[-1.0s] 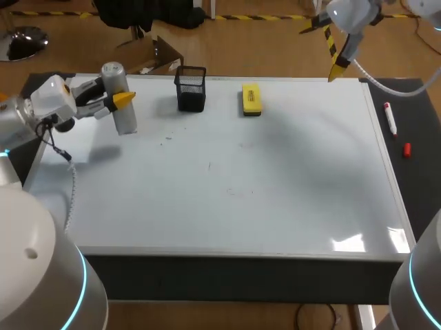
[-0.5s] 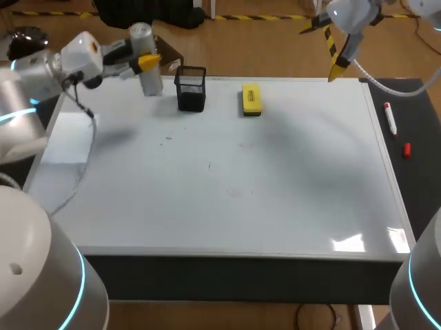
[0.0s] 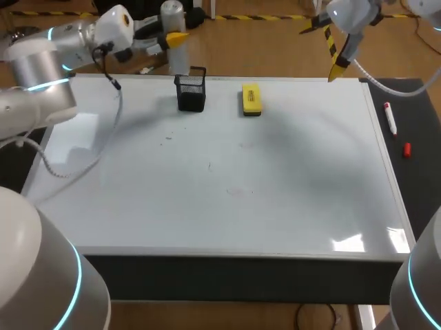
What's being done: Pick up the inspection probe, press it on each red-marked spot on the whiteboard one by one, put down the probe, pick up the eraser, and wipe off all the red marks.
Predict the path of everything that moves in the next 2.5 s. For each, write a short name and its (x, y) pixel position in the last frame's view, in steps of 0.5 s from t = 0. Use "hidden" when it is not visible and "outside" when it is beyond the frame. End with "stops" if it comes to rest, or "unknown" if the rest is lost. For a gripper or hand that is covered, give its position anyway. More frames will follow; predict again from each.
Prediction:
silver cylindrical probe: (176, 38) (182, 43) (188, 48) (191, 61) (193, 69) (192, 71)
robot's left gripper: (182, 24) (193, 25) (195, 37) (198, 50) (202, 58) (200, 58)

